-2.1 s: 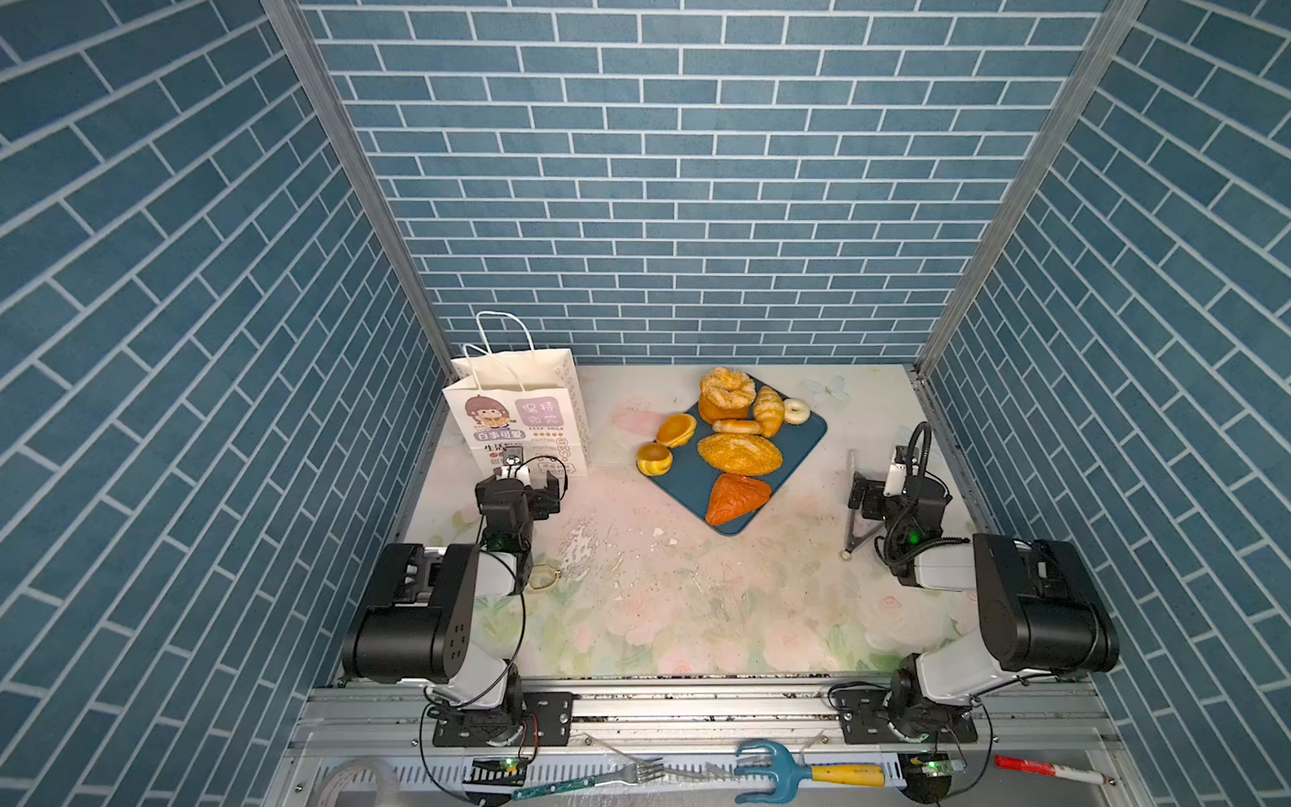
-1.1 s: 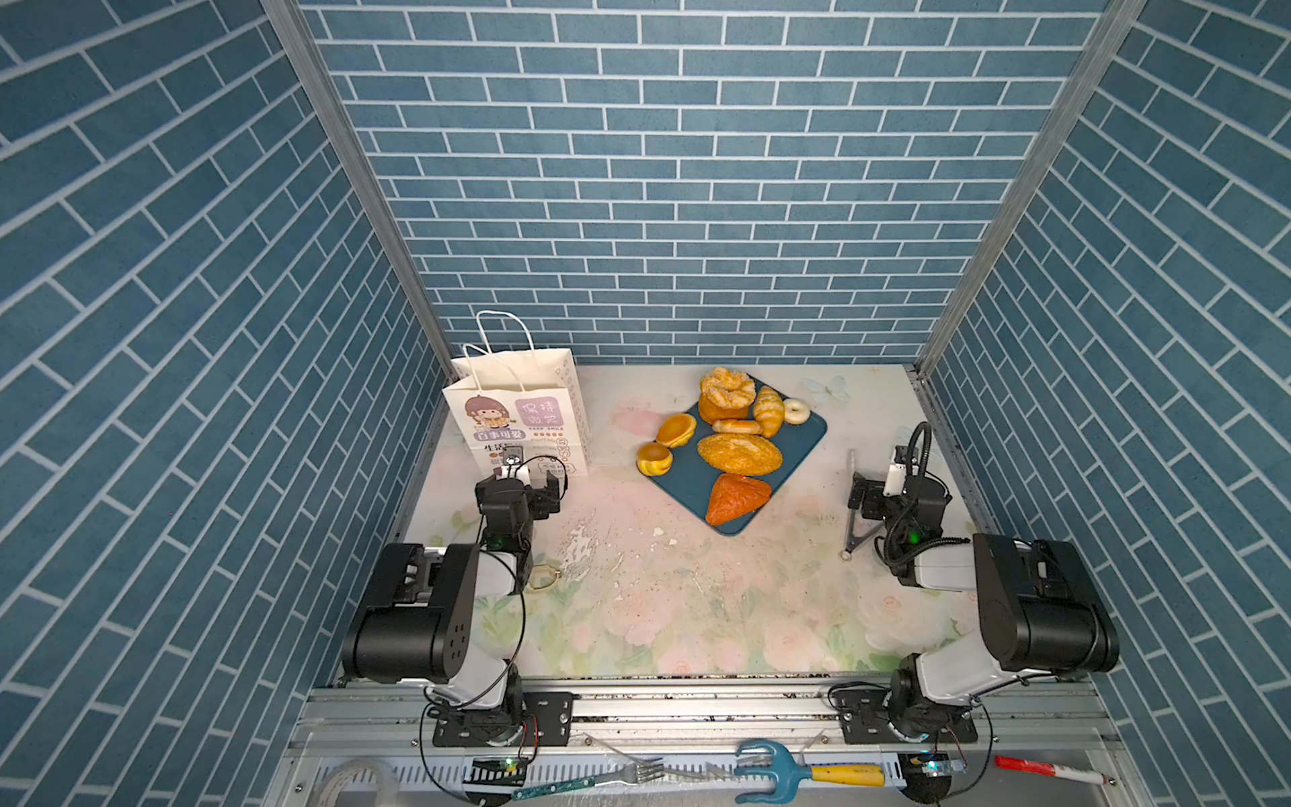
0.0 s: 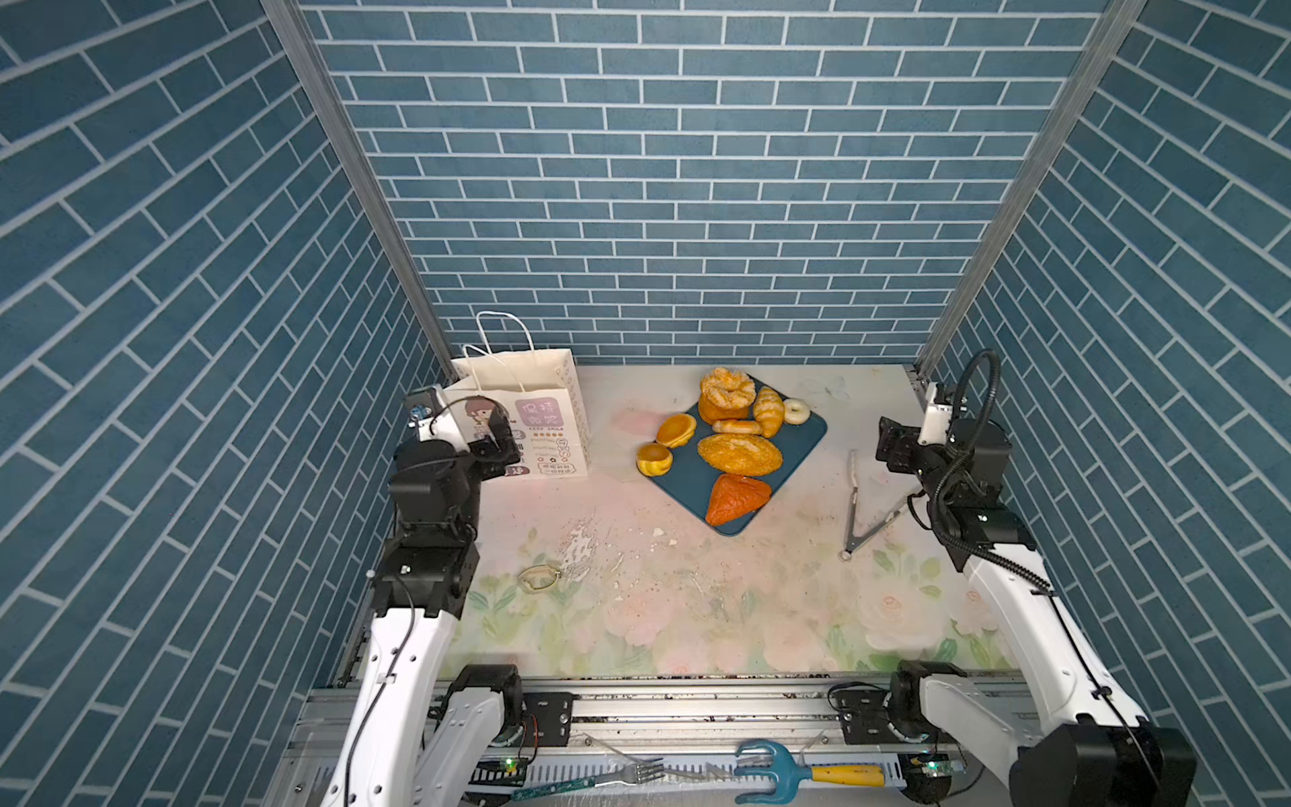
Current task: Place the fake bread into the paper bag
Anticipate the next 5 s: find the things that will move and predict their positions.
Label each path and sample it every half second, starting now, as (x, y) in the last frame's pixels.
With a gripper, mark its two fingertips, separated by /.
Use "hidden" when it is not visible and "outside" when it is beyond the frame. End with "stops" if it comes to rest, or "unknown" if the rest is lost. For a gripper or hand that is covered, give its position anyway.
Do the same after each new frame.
white paper bag: (520, 414) (520, 414) (520, 414) (526, 417) (559, 418) (592, 418) (603, 424) (609, 428) (607, 434) (604, 438) (599, 443)
robot's left gripper: (435, 426)/(497, 410) (458, 388)/(510, 364) (480, 367)/(505, 353) (504, 349)/(504, 349) (535, 336)/(535, 336) (568, 331)/(568, 331) (577, 337)/(577, 337) (513, 357)/(513, 357) (520, 374)/(520, 374) stops
robot's right gripper: (881, 420)/(926, 425) (800, 410)/(834, 405) (761, 401)/(788, 394) (721, 371)/(745, 362) (662, 348)/(687, 340) (641, 361)/(669, 357) (666, 361)/(668, 361) (687, 364)/(687, 364) (651, 369)/(651, 369) (640, 370)/(641, 370) (630, 373)/(631, 373)

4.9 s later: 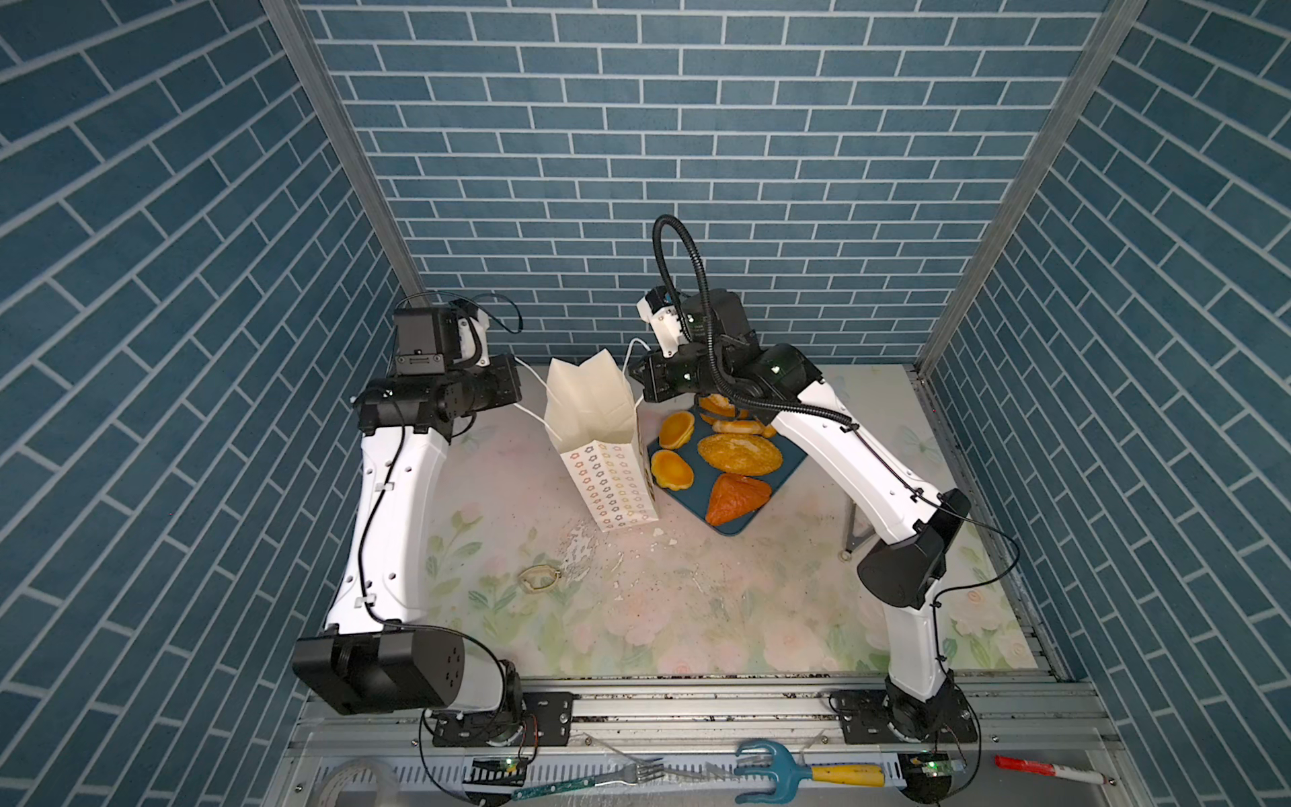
white paper bag: (601, 440) (585, 460) (586, 459) (595, 466) stops
robot's left gripper: (514, 378)/(514, 378) (512, 397)/(512, 397) (512, 405)/(513, 404) (505, 405)/(513, 403) (504, 408)/(517, 404) (506, 405)/(531, 397) stops
robot's right gripper: (630, 371)/(631, 371) (635, 399)/(635, 399) (627, 403)/(648, 395) (654, 370)/(693, 354) (684, 371)/(727, 356) (816, 437)/(862, 445) (853, 530)/(901, 556) (850, 530)/(893, 558) (852, 527)/(889, 553) (850, 520)/(882, 544) (844, 520)/(872, 540)

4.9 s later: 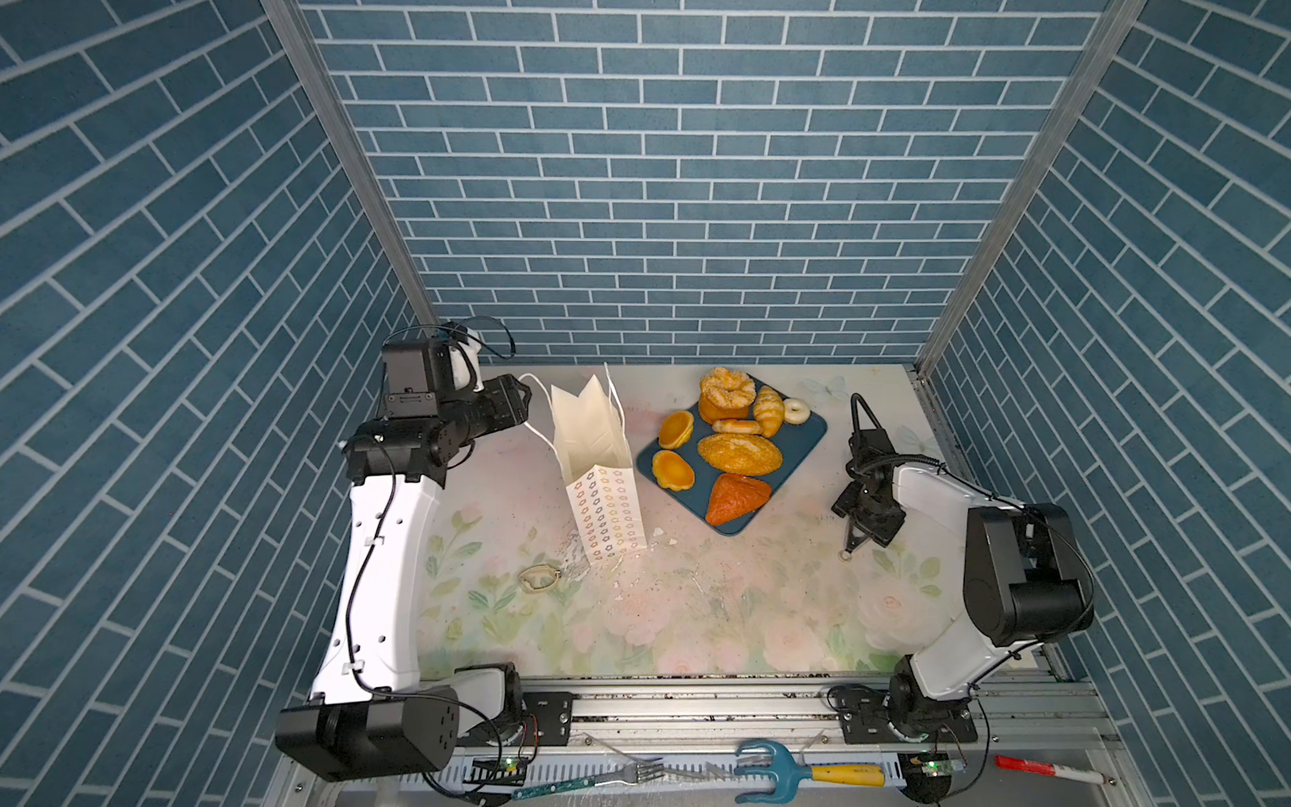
metal tongs with white tips: (871, 510) (870, 508) (869, 506) (872, 492) (875, 475) (857, 457) (813, 452) (760, 456) (715, 459) (700, 462) (696, 465)
robot's right gripper: (846, 517)/(875, 538) (846, 522)/(872, 540) (851, 523)/(873, 536) (862, 503)/(886, 513) (873, 492)/(900, 497) (874, 469)/(901, 471) (814, 471)/(837, 466) (773, 467)/(792, 461) (729, 471)/(746, 461) (712, 472)/(729, 461) (709, 478)/(724, 467)

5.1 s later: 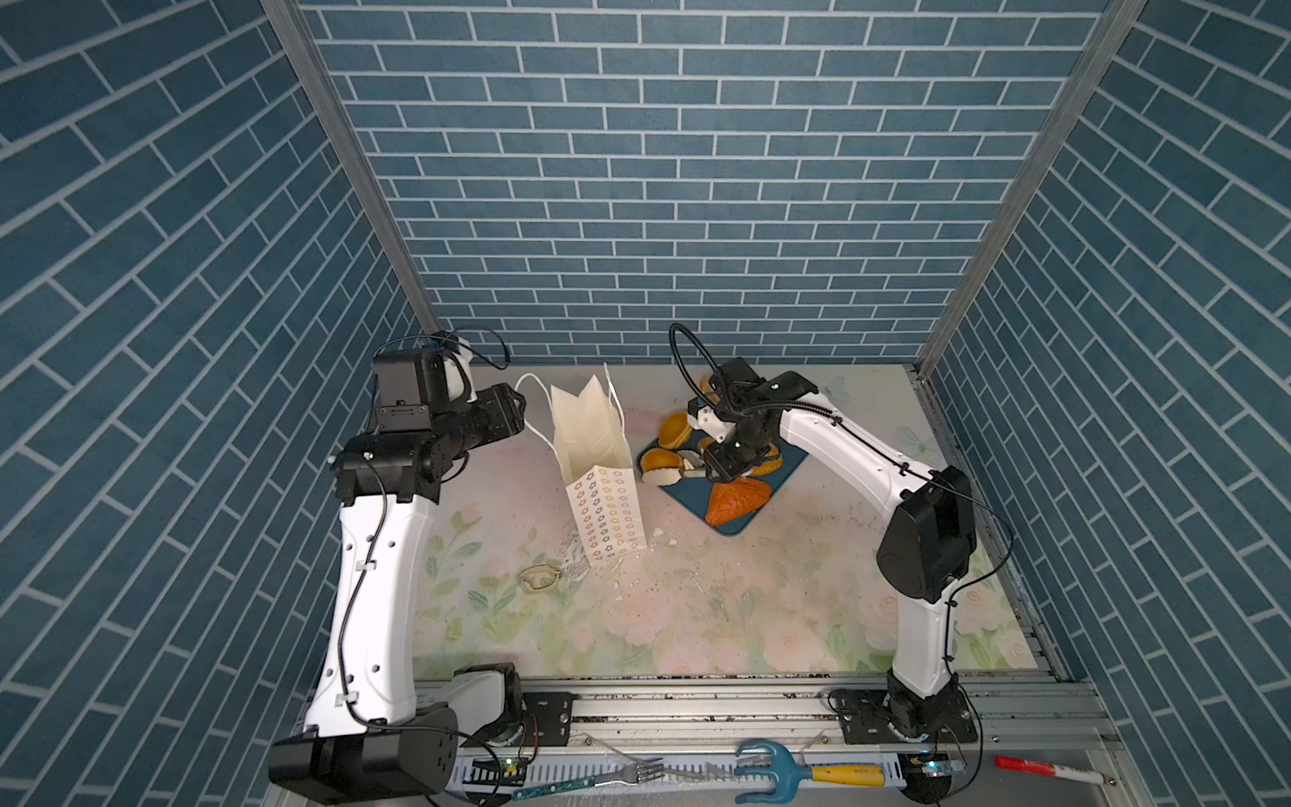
metal tongs with white tips: (696, 466) (696, 466) (691, 443) (684, 413) (664, 413) (646, 441) (642, 452) (670, 396) (726, 376) (726, 405) (712, 419)
small yellow tart bread: (660, 464) (658, 462) (642, 426) (623, 382) (591, 377) (583, 416) hidden (595, 476) stops
robot's left gripper: (490, 411)/(523, 400) (489, 411)/(522, 400) (490, 410)/(523, 398) (500, 404)/(534, 392) (496, 392)/(530, 380) (508, 387)/(535, 375) (525, 382)/(530, 380) (526, 382)/(526, 381) stops
robot's right gripper: (709, 480)/(724, 469) (711, 479)/(722, 472) (739, 458)/(750, 451) (754, 397)/(767, 390) (694, 446)/(705, 431) (671, 464)/(681, 449) (667, 471)/(686, 442) (672, 427)/(692, 403) (747, 377)/(772, 370) (721, 428)/(740, 427) (714, 434)/(731, 434)

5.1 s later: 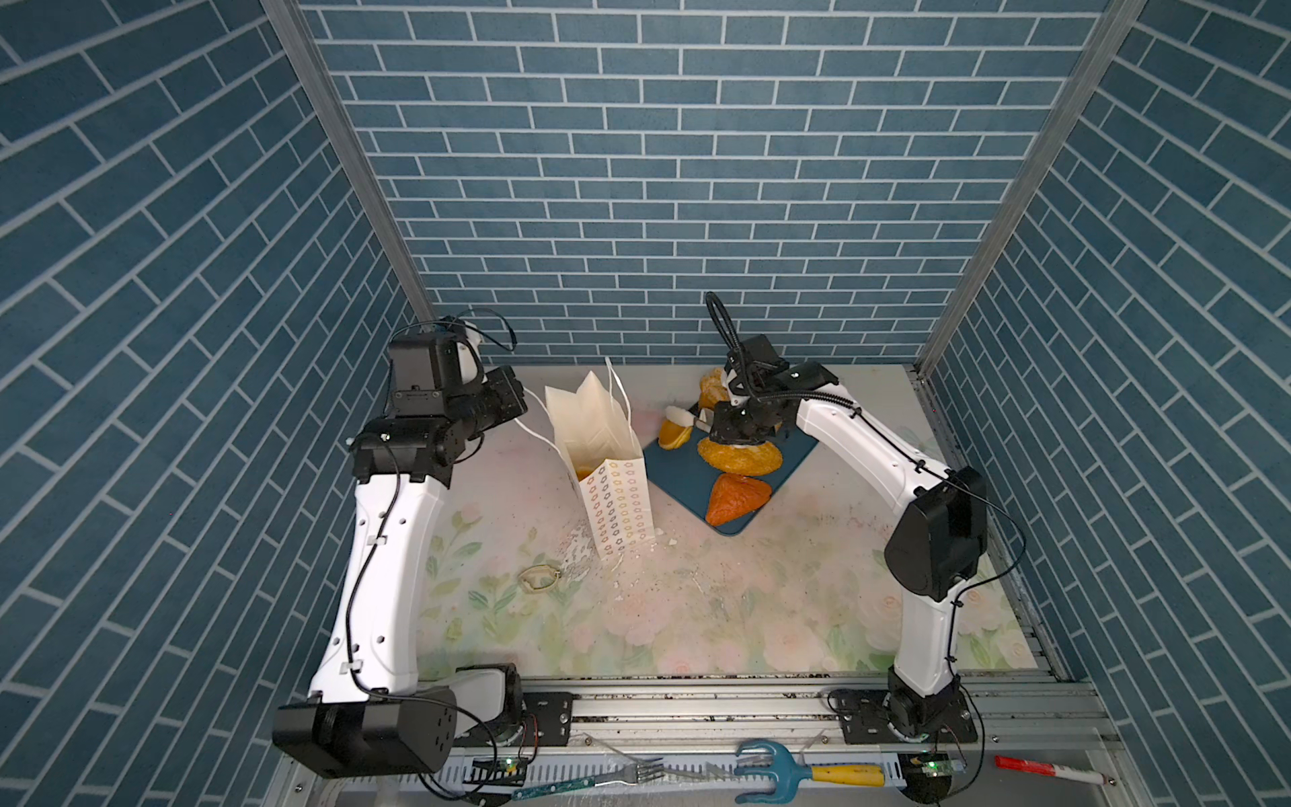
metal tongs with white tips: (710, 420) (702, 428) (708, 434) (739, 392) (723, 367) (664, 392) (641, 430) (643, 445) (658, 406) (708, 371) (787, 410)
small yellow tart bread: (676, 430) (676, 430) (680, 432) (700, 373) (668, 340) (602, 375) (593, 422) hidden hidden hidden hidden
robot's right gripper: (712, 437)/(729, 437) (704, 444)/(719, 445) (709, 449)/(720, 450) (753, 412)/(764, 411) (741, 376)/(753, 370) (682, 419)/(692, 407) (662, 448)/(671, 436) (664, 459)/(681, 436) (672, 424)/(688, 405) (718, 383)/(737, 369) (795, 442)/(815, 437)

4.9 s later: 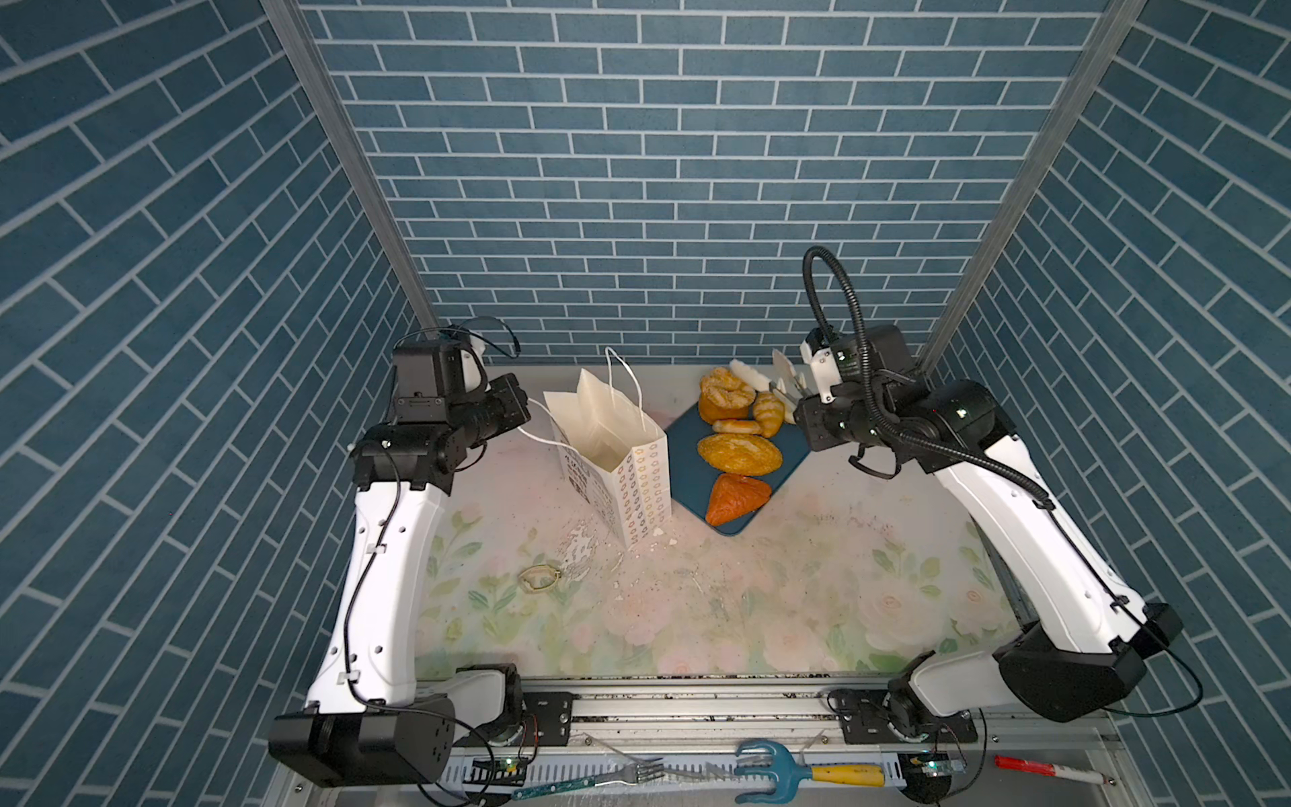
metal tongs with white tips: (787, 393) (787, 474) (776, 482) (767, 486) (758, 488) (756, 494) (752, 500) (748, 502) (752, 508) (754, 510) (760, 492)
robot's right gripper: (796, 416)/(817, 411) (794, 493)/(814, 490) (776, 506)/(798, 507) (754, 512)/(776, 513) (754, 508)/(778, 506) (748, 511)/(770, 510) (747, 519)/(769, 519) (743, 523)/(761, 523) (746, 524)/(763, 524) (748, 525)/(764, 525) (757, 510)/(773, 509)

